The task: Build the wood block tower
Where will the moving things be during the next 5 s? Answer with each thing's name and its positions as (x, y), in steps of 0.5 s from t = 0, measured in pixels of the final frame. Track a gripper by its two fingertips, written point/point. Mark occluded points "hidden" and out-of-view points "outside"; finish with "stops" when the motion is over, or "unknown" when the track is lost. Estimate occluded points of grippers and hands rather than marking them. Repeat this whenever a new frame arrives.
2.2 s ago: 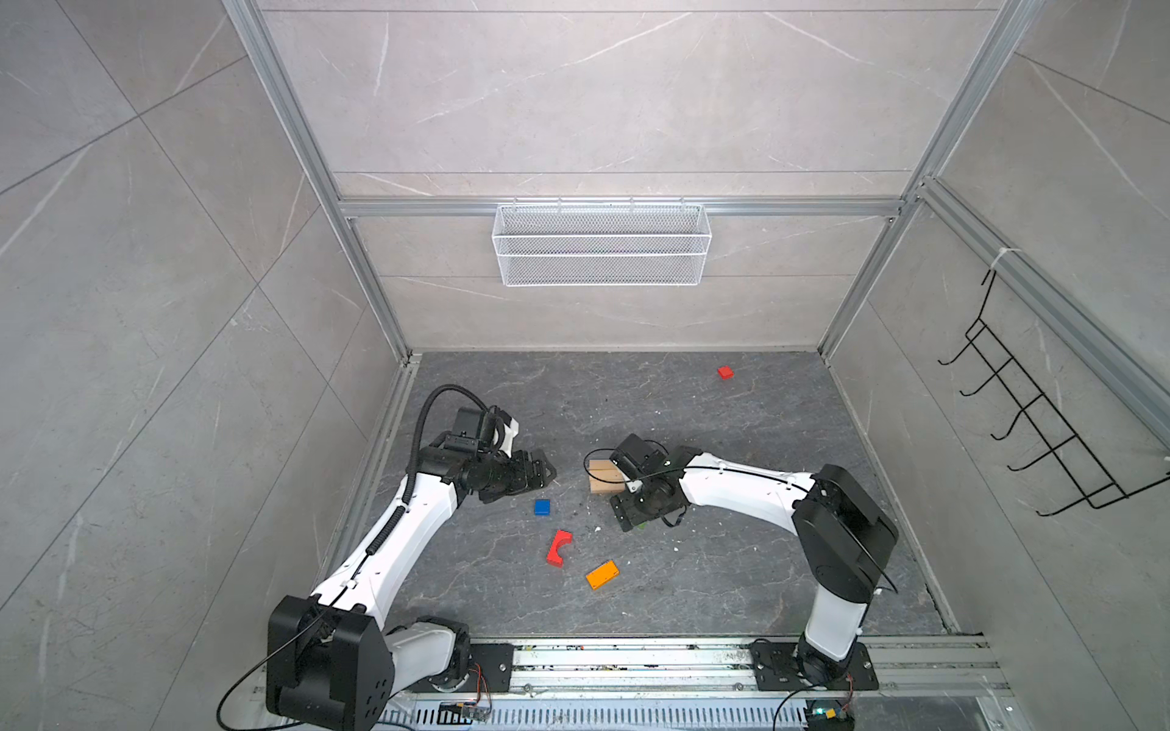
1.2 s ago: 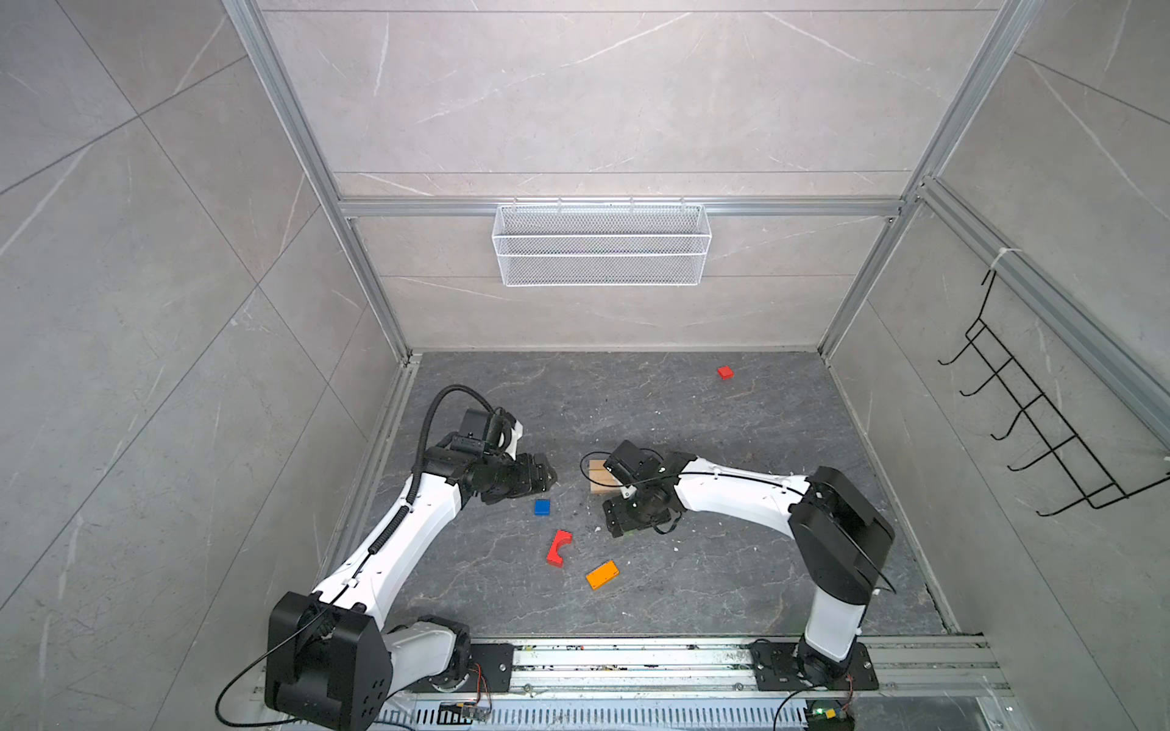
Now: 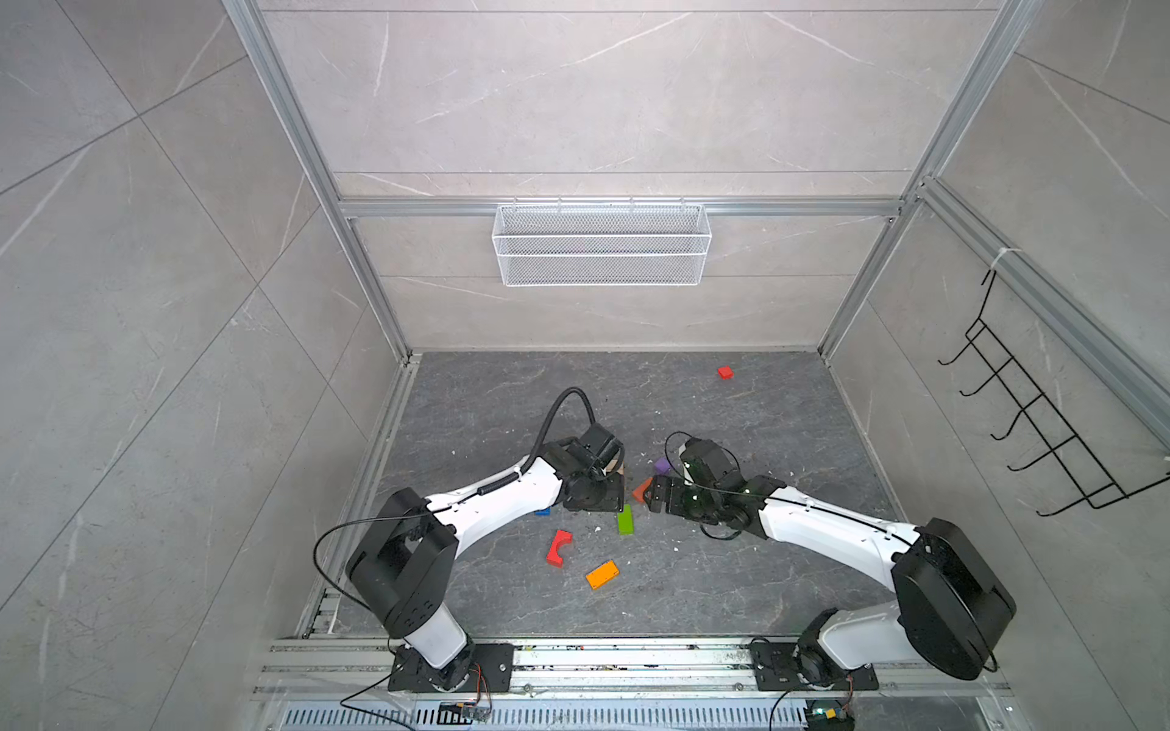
green rectangular block: (625, 519) (625, 519) (625, 519) (623, 519) (623, 519) (620, 512) hidden (605, 470) stops
robot's left gripper: (594, 497)/(622, 497) (613, 503)/(637, 504) (615, 513)/(633, 514) (614, 517)/(631, 518) (617, 516)/(629, 517) (616, 504)/(628, 506) (599, 472)/(611, 472) stops

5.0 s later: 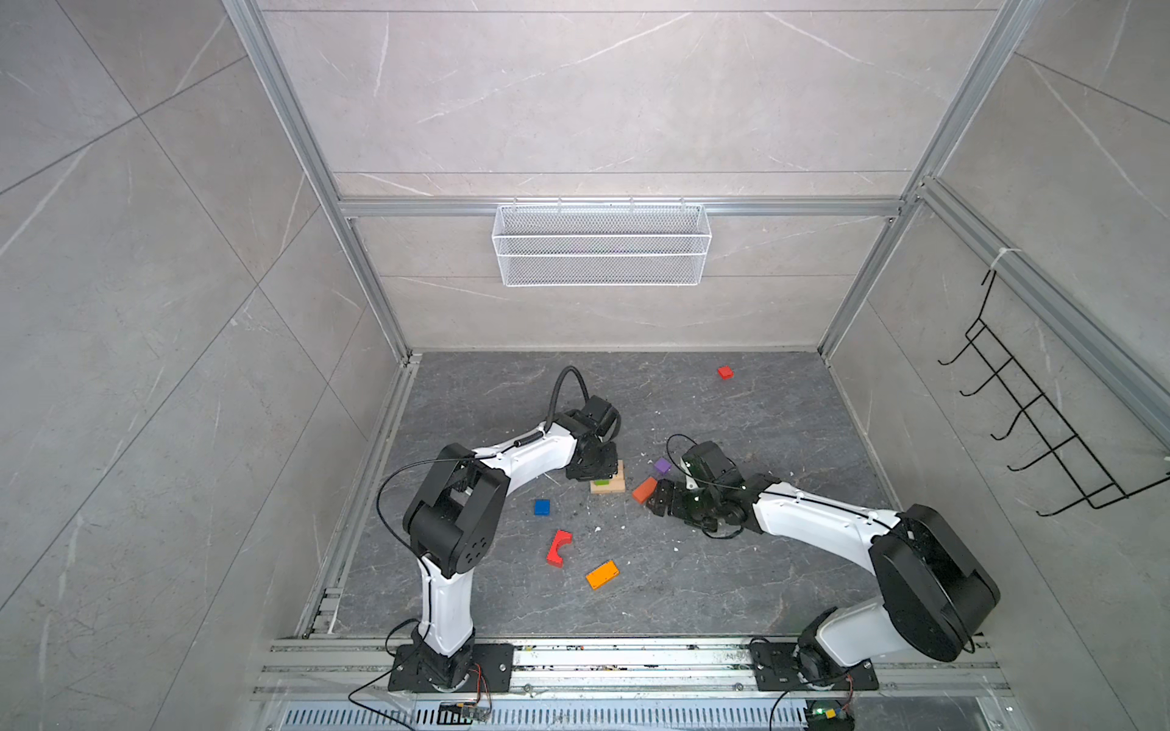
robot's left gripper: (597, 469)/(608, 468) (596, 471)/(608, 470) (596, 471)/(608, 470) (594, 472)/(610, 470) (593, 472)/(612, 469) (588, 455)/(614, 452) (564, 467)/(593, 464) (542, 471)/(572, 466) stops
robot's right gripper: (648, 504)/(683, 516) (648, 504)/(683, 516) (647, 504)/(682, 516) (647, 504)/(683, 516) (647, 505)/(682, 517) (643, 492)/(674, 505) (636, 481)/(659, 495) (640, 487)/(659, 501) (640, 486)/(654, 497) (644, 489)/(653, 495) (652, 493)/(654, 494)

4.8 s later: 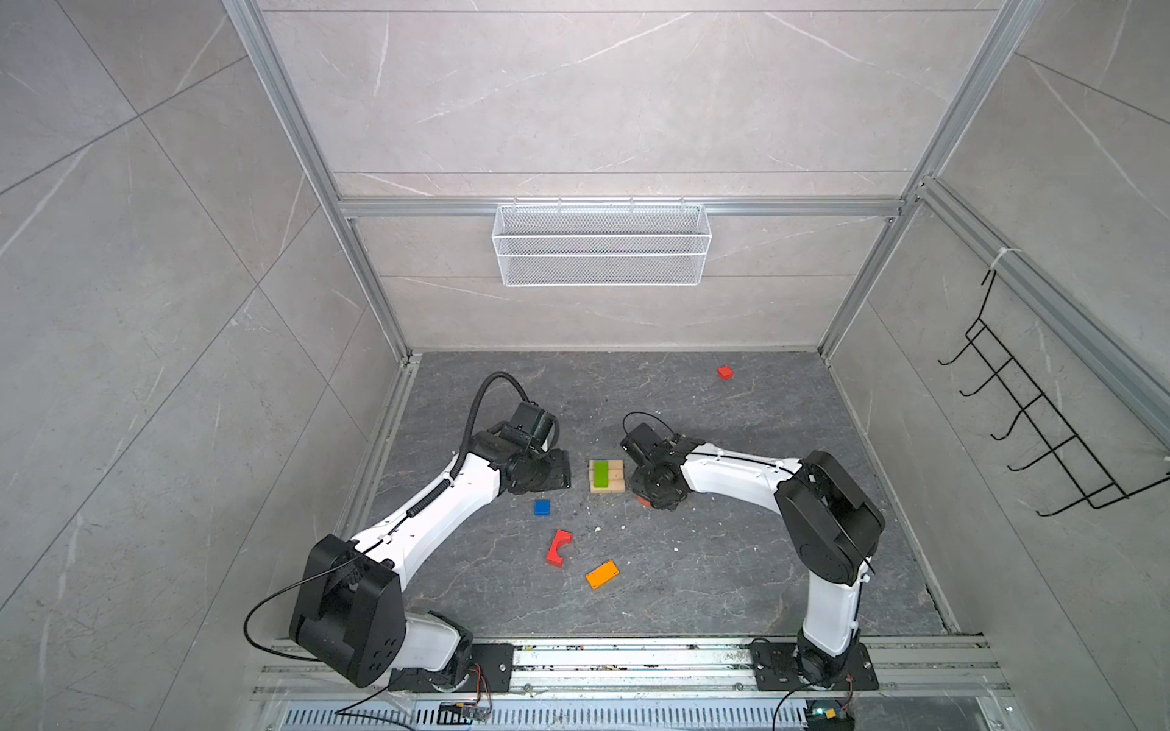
red-orange rectangular block: (649, 495) (660, 501) (667, 504) (664, 499) (647, 490) (631, 481) (618, 474) stops
robot's right gripper: (649, 492)/(650, 493) (659, 500)/(663, 501) (668, 505)/(675, 506) (662, 500)/(664, 500) (630, 474)/(631, 474) (616, 470)/(618, 471) (614, 473)/(617, 474) (613, 475)/(617, 476) (610, 474)/(618, 475) (616, 457)/(633, 460) (630, 470)/(650, 474)

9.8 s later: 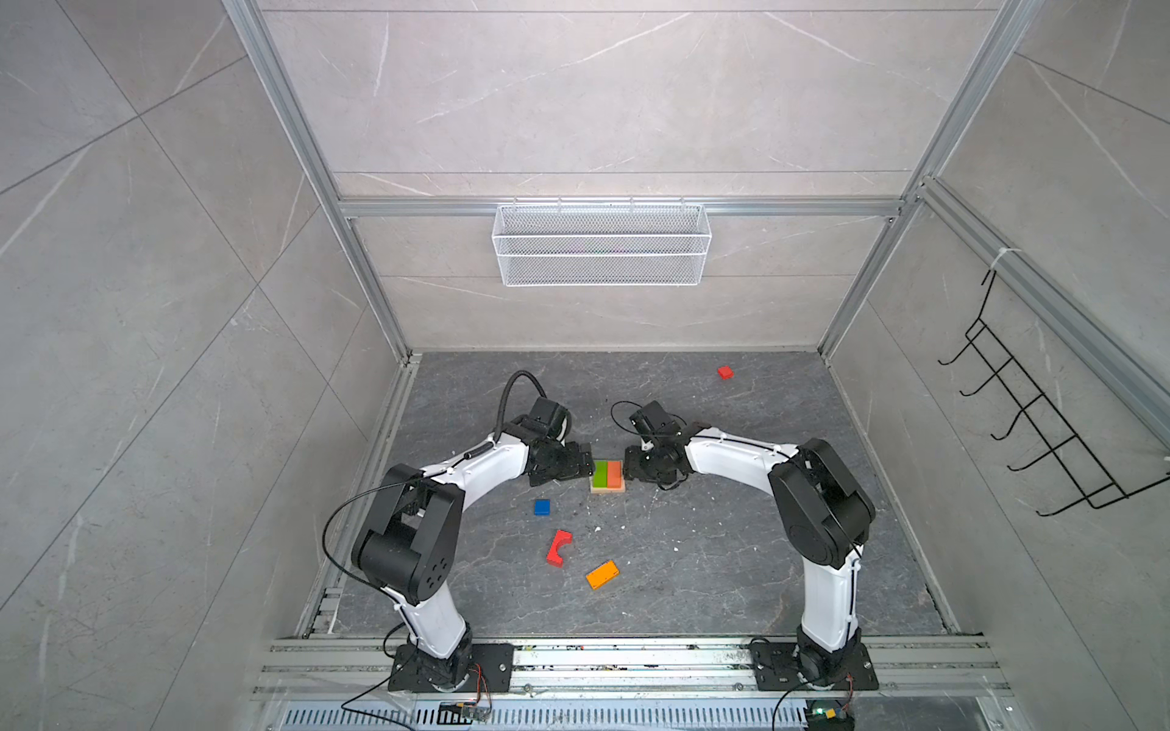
robot's left gripper: (556, 472)/(592, 465) (550, 475)/(587, 468) (550, 481)/(587, 474) (550, 484)/(587, 477) (552, 485)/(589, 478) (553, 484)/(590, 477) (555, 483)/(591, 477) (555, 483)/(591, 476) (555, 481)/(592, 475) (549, 469)/(586, 465) (539, 509)/(560, 507)

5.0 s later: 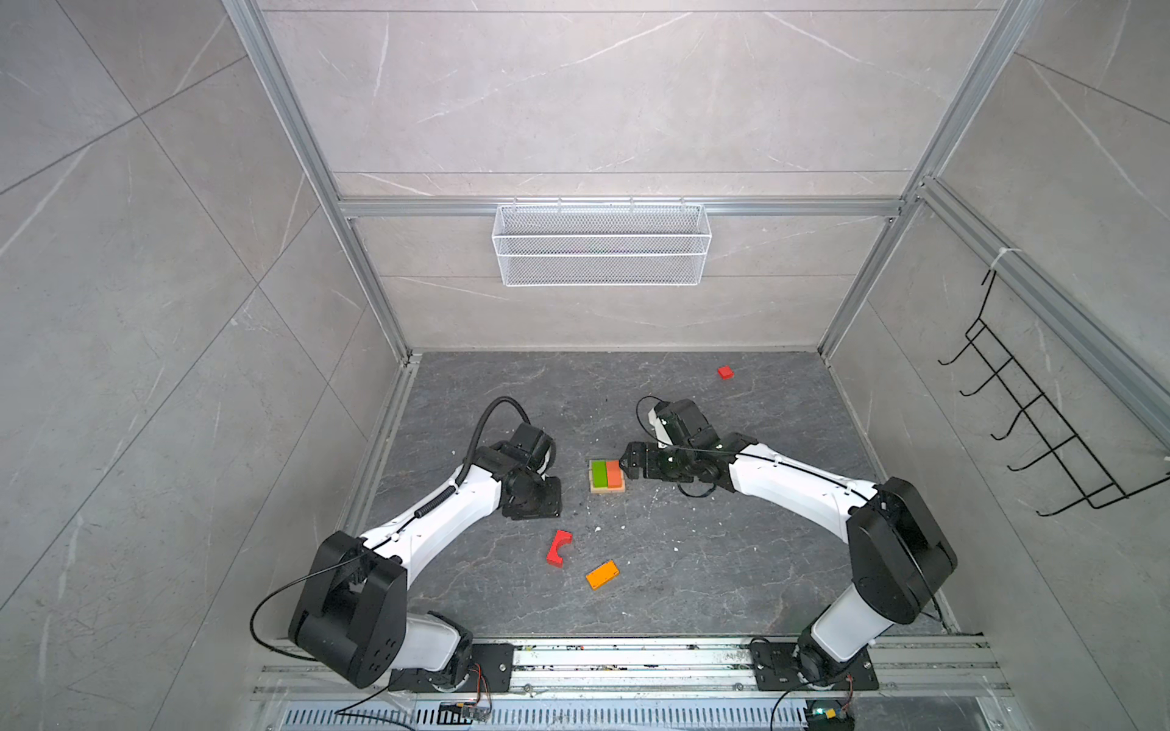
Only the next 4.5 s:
red arch block: (558, 546) (558, 546) (558, 546) (559, 537) (559, 523) hidden hidden hidden (563, 523) (563, 523)
robot's left gripper: (539, 508)/(560, 507) (546, 538)/(558, 538) (550, 544)/(561, 544) (554, 536)/(561, 537) (551, 511)/(558, 514) (555, 511)/(560, 515) (558, 514)/(563, 518) (553, 511)/(567, 525) (556, 501)/(589, 518) (559, 505)/(607, 507)
robot's right gripper: (620, 464)/(658, 467) (618, 465)/(656, 468) (620, 465)/(657, 468) (623, 465)/(660, 468) (637, 458)/(675, 462) (671, 457)/(711, 466) (674, 457)/(713, 467) (674, 457)/(712, 468) (670, 459)/(710, 470) (664, 460)/(704, 471)

